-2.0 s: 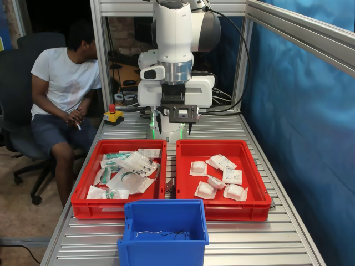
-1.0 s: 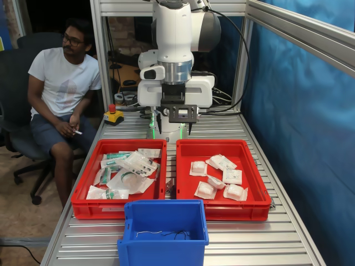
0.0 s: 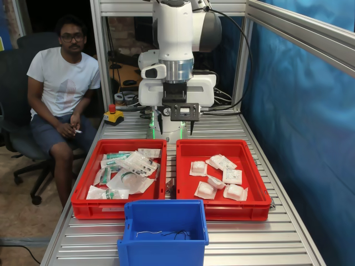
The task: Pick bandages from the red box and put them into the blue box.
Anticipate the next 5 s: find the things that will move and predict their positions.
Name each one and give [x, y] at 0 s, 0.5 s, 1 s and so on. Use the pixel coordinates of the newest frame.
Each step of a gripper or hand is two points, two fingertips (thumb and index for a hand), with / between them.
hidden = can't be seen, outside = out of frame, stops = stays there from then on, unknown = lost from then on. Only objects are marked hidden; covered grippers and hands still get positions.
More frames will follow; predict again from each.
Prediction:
hand on the left: [75, 130]/[73, 135] [76, 131]/[74, 136] [77, 131]/[75, 137] [77, 131]/[76, 137] [79, 131]/[78, 137] [83, 132]/[82, 137] [88, 130]/[85, 135] [90, 129]/[87, 133] stops
hand on the right: [72, 123]/[73, 130] [73, 123]/[74, 131] [74, 124]/[76, 131] [75, 125]/[77, 132] [77, 126]/[80, 132] [73, 106]/[75, 106] [57, 54]/[57, 42] [46, 42]/[42, 32] [61, 47]/[61, 44] [80, 56]/[86, 59] [83, 60]/[89, 62]
gripper: [162, 128]/[190, 130] [175, 129]/[204, 129] [188, 139]/[216, 138] [190, 156]/[217, 156] [194, 166]/[219, 165] [195, 171]/[220, 170] [199, 175]/[222, 174] [204, 183]/[226, 181] [211, 183]/[232, 180] stops

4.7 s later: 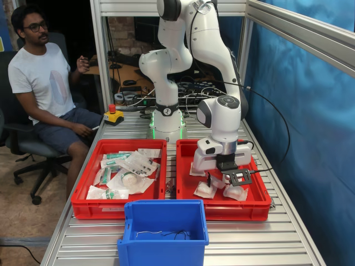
white wrapped bandage: [205, 190] [205, 189] [204, 188] [207, 188] [209, 187] [210, 182] [208, 166] [189, 155] [165, 146] [154, 153] [151, 172]
white wrapped bandage: [217, 182] [216, 182] [217, 181] [219, 180] [219, 179] [219, 175] [218, 160] [200, 150] [178, 142] [168, 150] [165, 170]
hand on the right: [82, 58]/[88, 60] [84, 61]/[90, 63] [86, 62]/[92, 64] [87, 63]/[93, 65] [89, 64]/[95, 66] [92, 66]/[98, 68] [92, 67]/[98, 69] [90, 88]/[95, 91] [86, 114]/[90, 118] [88, 113]/[92, 116] [94, 96]/[98, 96]
gripper: [210, 182]/[230, 179] [209, 182]/[230, 179] [209, 181]/[229, 178] [213, 181]/[225, 179] [217, 180]/[222, 179] [218, 179]/[220, 179] [216, 162]/[219, 162] [202, 139]/[206, 139] [175, 131]/[179, 131] [165, 158]/[169, 158] [163, 176]/[167, 177]

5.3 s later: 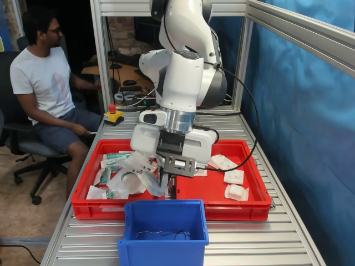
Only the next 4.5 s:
white wrapped bandage: [149, 183] [151, 187] [155, 200] [162, 237] stops
white wrapped bandage: [163, 181] [165, 186] [167, 190] hidden hidden hidden hidden hidden hidden hidden
hand on the left: [90, 132]/[87, 136] [90, 133]/[87, 137] [90, 133]/[87, 137] [89, 132]/[86, 136] [82, 129]/[79, 133] [74, 125]/[72, 130] [74, 122]/[72, 127] [75, 124]/[72, 129] [77, 125]/[73, 130] [78, 125]/[74, 130]
hand on the right: [98, 85]/[101, 84] [120, 79]/[126, 79] [138, 75]/[145, 76] [138, 77]/[146, 78] outside outside [73, 115]/[77, 120] outside [138, 73]/[144, 74] [138, 73]/[144, 74]
gripper: [162, 180]/[166, 181] [165, 186]/[169, 187] [165, 188]/[170, 189] [162, 187]/[175, 189] [156, 185]/[181, 191] [153, 185]/[184, 191] [153, 185]/[184, 191] [157, 173]/[189, 179] [162, 155]/[193, 158] [166, 137]/[196, 138]

